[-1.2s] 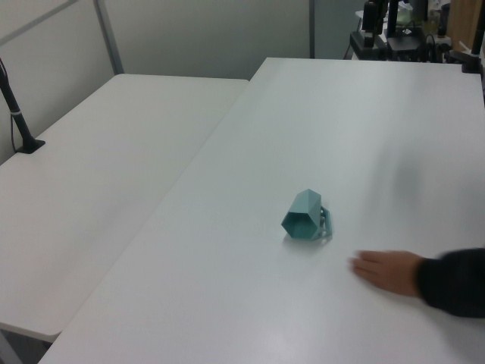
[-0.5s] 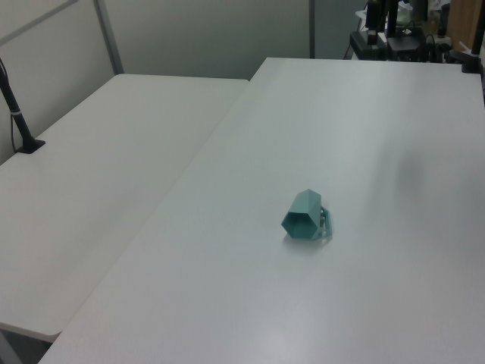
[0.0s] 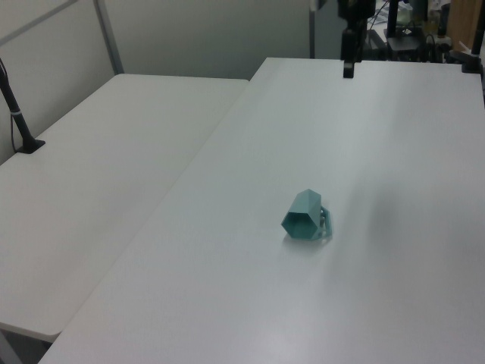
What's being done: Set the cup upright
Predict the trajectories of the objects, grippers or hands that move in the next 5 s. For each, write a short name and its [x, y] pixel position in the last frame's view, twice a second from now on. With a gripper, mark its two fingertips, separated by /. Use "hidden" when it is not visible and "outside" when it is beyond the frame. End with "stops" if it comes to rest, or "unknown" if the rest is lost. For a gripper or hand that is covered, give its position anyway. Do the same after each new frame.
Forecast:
teal hexagonal cup: [305, 216] [305, 216] [305, 216] [305, 216] [305, 216] [305, 216] hidden hidden hidden hidden [304, 174]
gripper: [355, 62]/[347, 77] [323, 110]/[309, 134] [320, 155]/[305, 188] [313, 185]/[301, 222] [302, 189]/[292, 227] [300, 194]/[293, 232] [303, 191]/[297, 229] [303, 198]/[299, 229] [301, 199]/[300, 205] [302, 197]/[301, 202] [304, 176]/[303, 178]

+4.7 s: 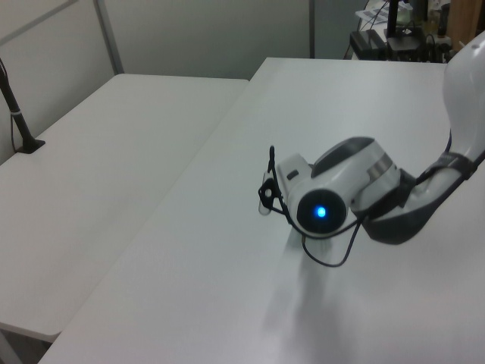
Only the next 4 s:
teal hexagonal cup: hidden [304, 174] [319, 139] [333, 135] [334, 136] [335, 144] [335, 150] stops
gripper: [303, 190]/[302, 192] [305, 157]/[305, 159] [320, 104]/[319, 105] [340, 120]/[339, 121] [341, 122]/[340, 122] [343, 129]/[342, 130] [345, 130]/[341, 132] [354, 114]/[339, 124] [349, 75]/[334, 88]

